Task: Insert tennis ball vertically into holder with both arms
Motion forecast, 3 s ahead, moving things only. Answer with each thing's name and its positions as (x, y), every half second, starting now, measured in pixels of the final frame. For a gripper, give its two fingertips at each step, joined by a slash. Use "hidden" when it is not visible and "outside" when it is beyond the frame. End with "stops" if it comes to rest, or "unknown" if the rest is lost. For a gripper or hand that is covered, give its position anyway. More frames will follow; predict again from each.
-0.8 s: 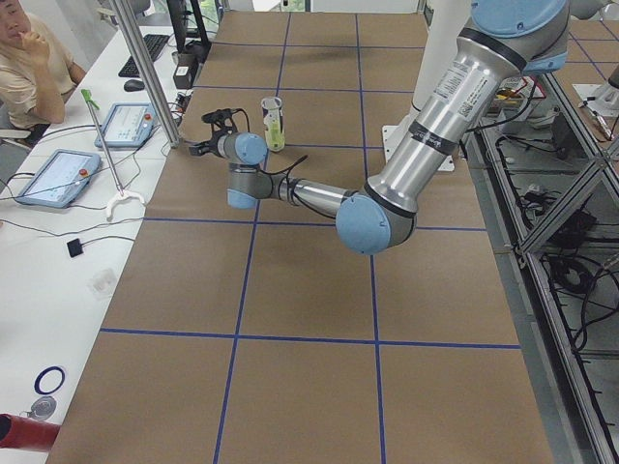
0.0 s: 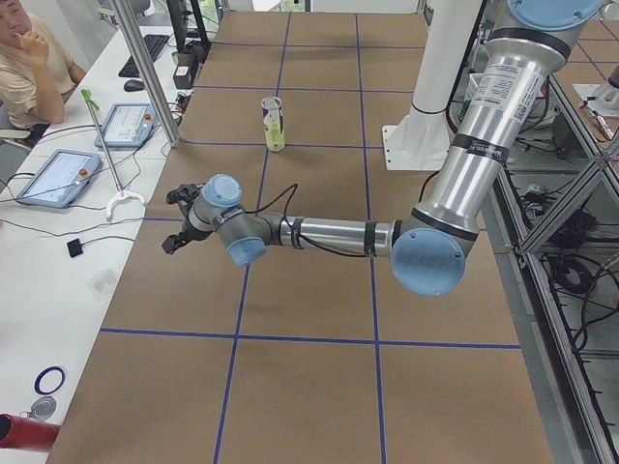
robot's left gripper: (171, 252)/(198, 240) (195, 303)/(218, 280) (229, 353)/(243, 319) (252, 371)/(262, 335) (270, 373)/(279, 337) (281, 378)/(289, 341) (275, 374)/(285, 338)

